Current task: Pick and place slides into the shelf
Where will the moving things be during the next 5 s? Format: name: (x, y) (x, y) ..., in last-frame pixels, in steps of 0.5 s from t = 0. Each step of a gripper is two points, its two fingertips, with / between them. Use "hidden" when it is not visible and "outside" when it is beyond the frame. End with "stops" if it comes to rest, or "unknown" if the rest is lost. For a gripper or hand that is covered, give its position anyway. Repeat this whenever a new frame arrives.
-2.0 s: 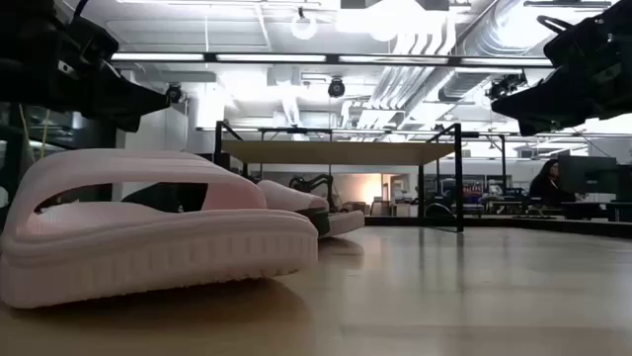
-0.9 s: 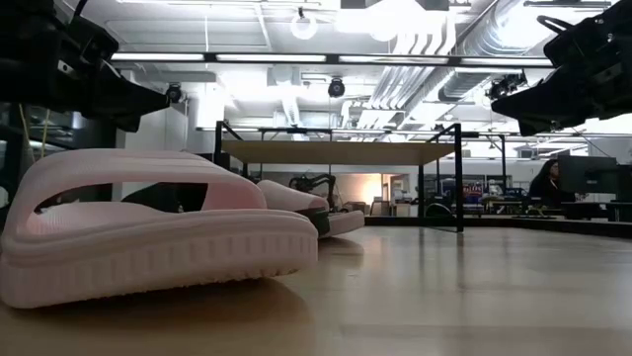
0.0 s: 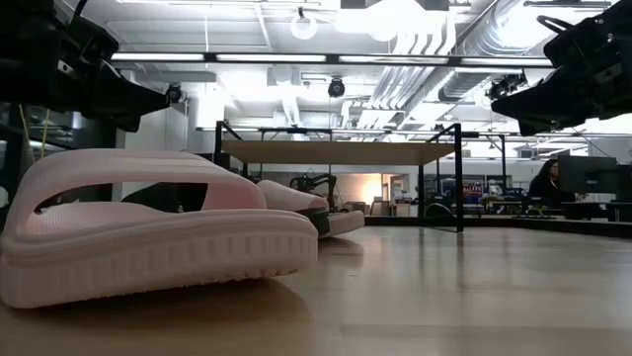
robot's left gripper: (173, 107)/(171, 105) (173, 107)/(171, 105) (173, 107)/(171, 105) (173, 107)/(171, 105) (173, 106)/(171, 105) (173, 107)/(171, 105) (173, 107)/(171, 105) (173, 105)/(171, 103) (176, 97)/(174, 95) (173, 65)/(171, 63) outside
robot's right gripper: (492, 109)/(492, 109) (492, 109)/(492, 109) (492, 109)/(492, 109) (492, 109)/(492, 109) (492, 109)/(492, 109) (492, 109)/(492, 109) (492, 109)/(492, 109) (492, 107)/(492, 108) (492, 103)/(492, 103) (498, 42)/(498, 42) outside

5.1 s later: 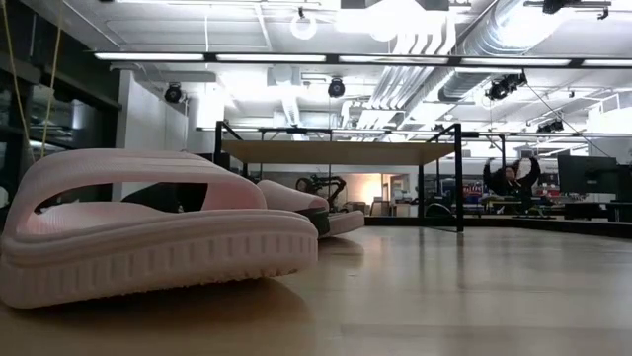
robot's right gripper: outside outside outside outside outside outside outside outside outside (326, 20)/(326, 20) (324, 67)/(324, 67)

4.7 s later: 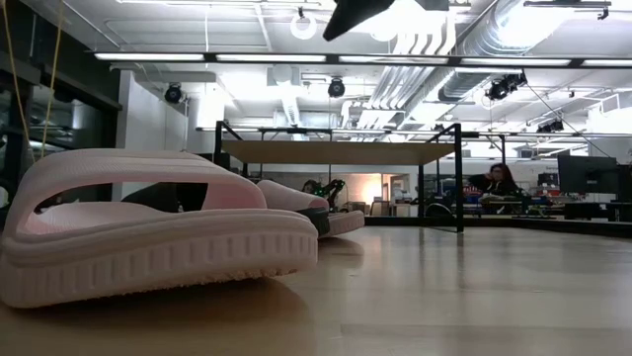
robot's left gripper: outside outside outside outside (204, 56)/(204, 52) (204, 119)/(204, 116) (179, 166)/(185, 149) (161, 177)/(170, 157) (154, 201)/(158, 171) (171, 194)/(174, 163) (180, 206)/(184, 176)
robot's right gripper: (328, 37)/(328, 37) (323, 98)/(323, 98) (330, 51)/(330, 51) (345, 25)/(345, 25) (347, 26)/(347, 26) (347, 25)/(347, 25) (348, 23)/(348, 23) (350, 23)/(350, 23) (352, 23)/(352, 23) (348, 19)/(348, 19) (348, 13)/(348, 13)

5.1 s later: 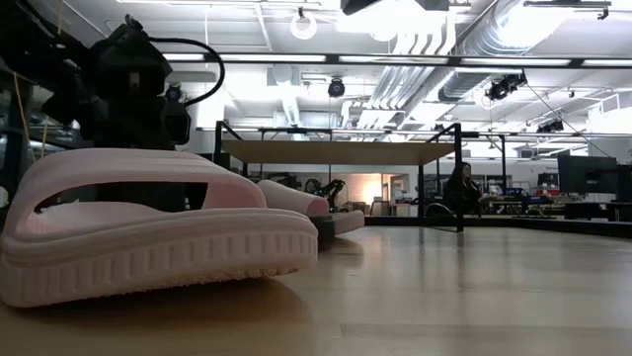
black slide sandal: (225, 207) (227, 208) (229, 207) (238, 189) (260, 146) (281, 70) (255, 46) (228, 22) (207, 2) hidden hidden
robot's left gripper: (183, 204)/(187, 172) (188, 199)/(191, 168) (190, 189)/(191, 179) (187, 182)/(187, 179) (211, 127)/(211, 126) (230, 67)/(230, 65) (232, 44)/(231, 42) outside outside outside outside
robot's right gripper: (346, 14)/(346, 14) (345, 16)/(345, 16) (341, 13)/(341, 13) (342, 16)/(342, 16) (348, 14)/(348, 14) outside outside outside outside outside outside

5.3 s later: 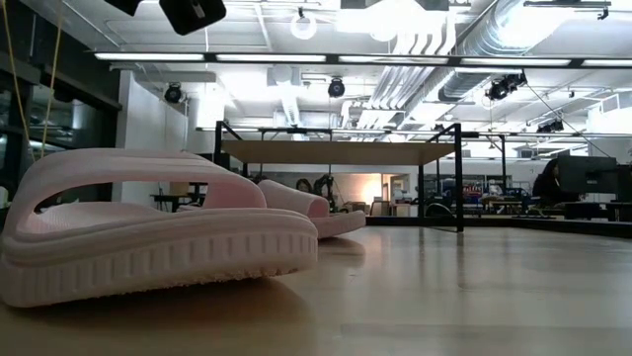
black slide sandal: hidden hidden hidden hidden hidden (219, 4) (252, 14) (288, 17) (317, 15) (336, 20) (350, 20)
robot's left gripper: outside outside outside outside outside outside (247, 45)/(231, 6) (256, 49)/(249, 21) (264, 39)/(257, 10) (268, 31)/(261, 2) (270, 27)/outside

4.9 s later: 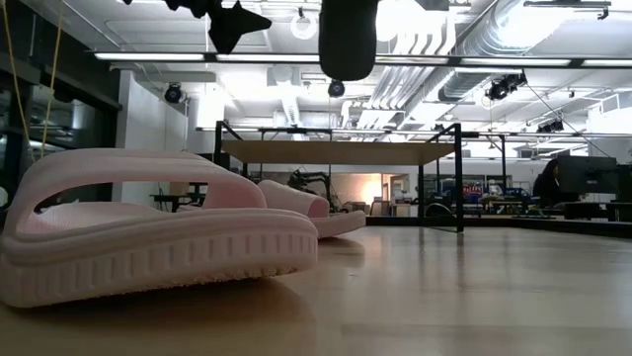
black slide sandal: (349, 20) (355, 19) (351, 27) (346, 36) (343, 32) (339, 20) (340, 19) (347, 30) (358, 33) (369, 28) (368, 22)
robot's left gripper: (270, 27)/outside (271, 25)/outside (276, 15)/outside (276, 15)/outside (276, 15)/outside (276, 15)/outside (276, 17)/outside stops
robot's right gripper: outside outside outside (369, 11)/(368, 11) outside outside outside (357, 8)/(357, 7) (359, 13)/(359, 12) outside outside

